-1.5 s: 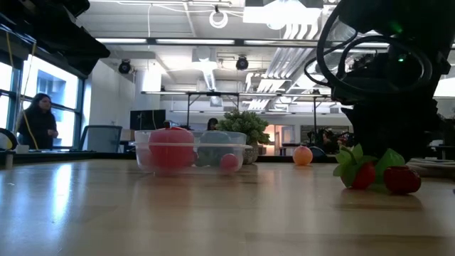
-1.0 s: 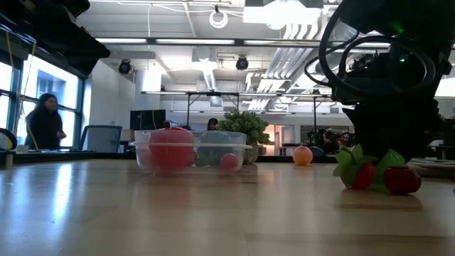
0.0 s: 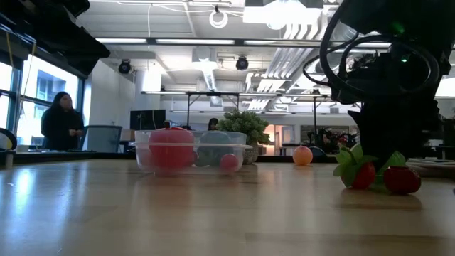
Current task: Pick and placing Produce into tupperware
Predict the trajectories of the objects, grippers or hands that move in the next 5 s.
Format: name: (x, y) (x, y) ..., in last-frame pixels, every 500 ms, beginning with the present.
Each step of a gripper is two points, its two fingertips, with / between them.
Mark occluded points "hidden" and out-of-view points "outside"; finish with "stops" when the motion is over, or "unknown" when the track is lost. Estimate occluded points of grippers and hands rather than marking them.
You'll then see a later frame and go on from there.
green toy pear: (388, 167) (317, 133) (246, 100) (227, 105) (222, 121) (216, 136) (213, 148) stops
robot's right gripper: (363, 179)/(379, 179) (303, 117)/(315, 121) (223, 86)/(236, 94) (200, 123)/(213, 130) (199, 136)/(212, 141) (200, 136)/(212, 139) (198, 135)/(213, 139) (212, 71)/(225, 76) (308, 76)/(313, 80) (447, 107)/(444, 104) outside

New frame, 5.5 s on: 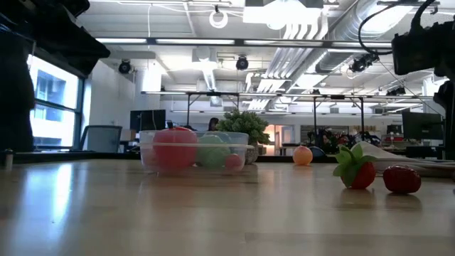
robot's right gripper: outside/(451, 150) outside outside outside/(450, 187) (454, 189)/(453, 188) outside/(454, 188) (424, 146)/(422, 147) (266, 10)/(267, 15) (211, 92)/(212, 95) (199, 117)/(201, 119) (189, 118)/(191, 120)

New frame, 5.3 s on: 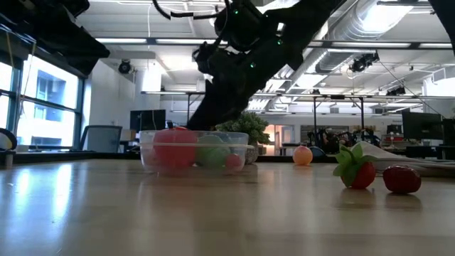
toy strawberry with green leaves: (355, 168) (355, 168) (355, 168) (355, 168) (355, 168) (355, 168) (351, 168) (347, 168) (338, 167) (316, 141) (274, 84)
dark red toy fruit: (402, 180) (402, 180) (402, 180) (402, 180) (402, 180) (402, 180) (406, 180) (410, 179) stops
robot's right gripper: (188, 128)/(189, 130) (186, 126)/(189, 130) (213, 76)/(213, 83) (317, 75)/(313, 83) (355, 121)/(348, 130) (366, 131)/(357, 143) (354, 172)/(345, 175) (357, 183)/(348, 183) (344, 181)/(339, 180) (333, 175)/(329, 175) (274, 95)/(274, 101)

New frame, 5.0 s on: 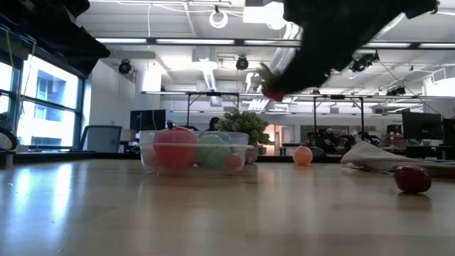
toy strawberry with green leaves: (274, 84) (211, 74) (185, 92) (183, 123) hidden hidden hidden hidden hidden hidden hidden
robot's right gripper: (274, 95)/(274, 101) (206, 64)/(208, 71) (170, 115)/(173, 118) (180, 126)/(184, 129) (185, 129)/(190, 132) (188, 109)/(192, 113) (224, 63)/(226, 68) (299, 87)/(296, 88) (377, 75)/(385, 94) (417, 139)/(439, 156) (396, 155)/(421, 168)

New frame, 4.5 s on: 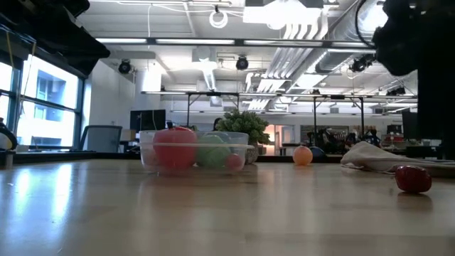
dark red toy fruit: (413, 179) (413, 179) (414, 179) (415, 179) (415, 180) (416, 180) (417, 180) (418, 180) (393, 163) (333, 134) (277, 120)
robot's right gripper: (417, 139)/(439, 156) (396, 155)/(421, 168) (406, 185)/(430, 195) (394, 185)/(417, 194) (375, 182)/(395, 190) (398, 188)/(414, 194) (418, 191)/(433, 197) (416, 191)/(425, 195) (395, 184)/(401, 189) (299, 91)/(301, 102) (235, 81)/(237, 87)

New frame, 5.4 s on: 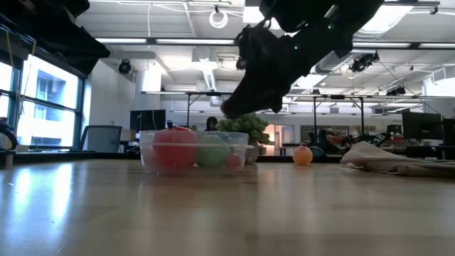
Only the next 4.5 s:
dark red toy fruit: (232, 109) (229, 144) hidden hidden hidden hidden hidden hidden hidden hidden
robot's right gripper: (225, 110)/(227, 114) (219, 140)/(221, 141) (221, 142)/(223, 142) (221, 142)/(223, 142) (228, 78)/(232, 84) (275, 72)/(284, 77) (288, 108)/(297, 111) (286, 121)/(295, 123) (289, 131)/(299, 134) (283, 114)/(292, 117)

